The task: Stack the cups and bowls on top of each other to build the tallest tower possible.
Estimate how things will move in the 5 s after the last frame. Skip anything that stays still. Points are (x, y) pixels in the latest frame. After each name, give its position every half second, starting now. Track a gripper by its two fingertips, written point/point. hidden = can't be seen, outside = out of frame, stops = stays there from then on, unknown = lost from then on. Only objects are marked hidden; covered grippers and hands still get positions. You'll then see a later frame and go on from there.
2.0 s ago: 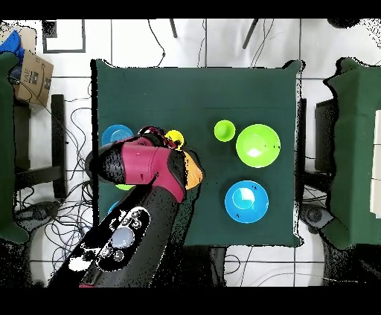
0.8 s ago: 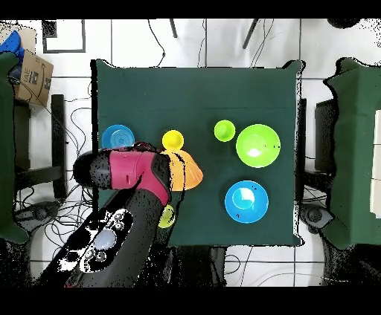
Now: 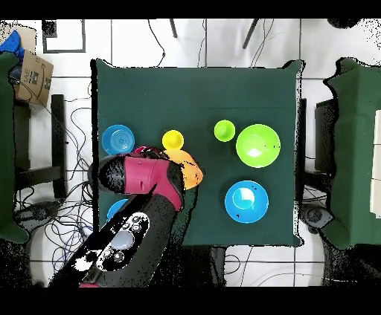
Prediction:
orange bowl: (177, 170) (180, 169) (180, 169) (181, 169) (186, 169) (181, 167) (181, 173) (176, 186) (171, 186) (169, 177) (168, 168)
yellow cup: (173, 140) (173, 140) (172, 138) (172, 138) (171, 137) (171, 132) (170, 133) (171, 136) stops
gripper: (167, 155)/(177, 163) (173, 149)/(182, 158) (172, 146)/(181, 155) (170, 146)/(178, 155) (168, 151)/(168, 151) (166, 146)/(166, 146) (168, 148)/(168, 148) (165, 162)/(165, 162) (161, 161)/(161, 161) (158, 147)/(158, 147) (155, 138)/(155, 138)

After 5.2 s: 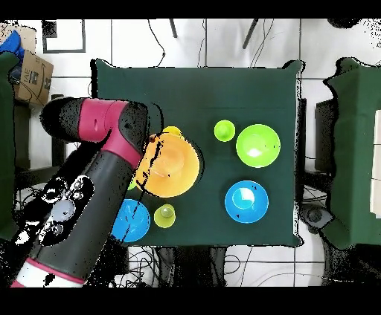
orange bowl: (167, 165) (170, 159) (174, 157) (173, 152) (169, 147) (167, 143) (167, 142) (169, 144) (169, 147) (170, 144) (172, 139)
gripper: (155, 135)/(155, 135) (159, 131)/(159, 131) (163, 128)/(163, 128) (162, 124)/(162, 124) (157, 118)/(157, 118) (155, 113)/(155, 113) (157, 113)/(157, 113) (158, 116)/(158, 116) (159, 118)/(159, 118) (159, 117)/(159, 117) (159, 112)/(159, 112)

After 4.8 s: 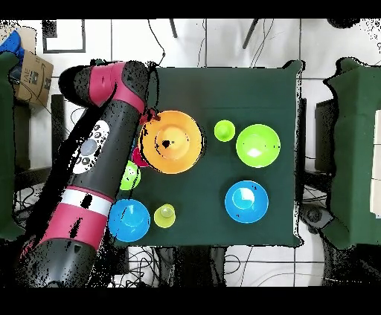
orange bowl: (171, 142) (174, 134) (172, 135) (160, 143) (152, 150) (155, 154) (158, 155) (163, 148) (169, 144) (173, 145) (173, 147)
gripper: (159, 115)/(159, 115) (157, 111)/(157, 111) (155, 110)/(155, 110) (146, 116)/(146, 116) (138, 119)/(138, 119) (143, 123)/(143, 123) (147, 126)/(147, 126) (151, 118)/(151, 118) (156, 115)/(156, 115) (160, 117)/(160, 117) (162, 118)/(162, 118)

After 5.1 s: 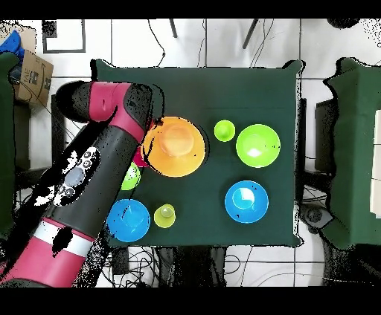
orange bowl: (173, 147) (174, 147) (175, 148) (180, 149) (182, 147) (181, 148) (175, 154) (169, 158) (168, 159) (168, 159) (171, 156)
gripper: (162, 119)/(162, 119) (162, 119)/(162, 119) (164, 119)/(164, 119) (167, 123)/(167, 123) (165, 124)/(165, 124) (162, 126)/(162, 126) (159, 129)/(159, 129) (157, 132)/(157, 132) (156, 132)/(156, 132) (156, 132)/(156, 132) (159, 128)/(159, 128)

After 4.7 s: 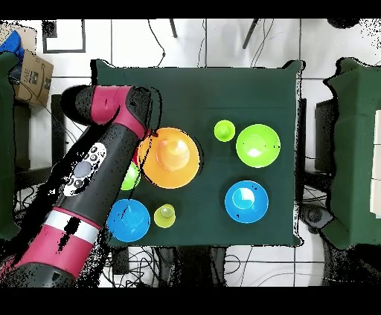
orange bowl: (168, 158) (173, 154) (173, 152) (174, 151) (174, 150) (176, 148) (184, 145) (185, 147) (184, 149) (184, 148) (183, 146)
gripper: (157, 131)/(157, 131) (160, 127)/(160, 127) (161, 125)/(161, 125) (161, 124)/(161, 124) (163, 123)/(163, 123) (167, 119)/(167, 119) (173, 117)/(173, 117) (175, 118)/(175, 118) (174, 120)/(174, 120) (171, 122)/(171, 122) (167, 121)/(167, 121)

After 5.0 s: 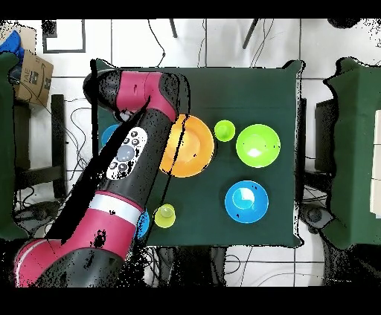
orange bowl: (183, 146) (182, 146) (180, 146) (176, 147) (169, 150) (171, 150) (172, 152) (178, 152) (177, 153) (168, 159) (167, 160)
gripper: (167, 121)/(167, 121) (164, 123)/(164, 123) (161, 123)/(161, 123) (157, 124)/(157, 124) (153, 125)/(153, 125) (153, 126)/(153, 126) (157, 127)/(157, 127) (162, 129)/(162, 129) (160, 123)/(166, 130) stops

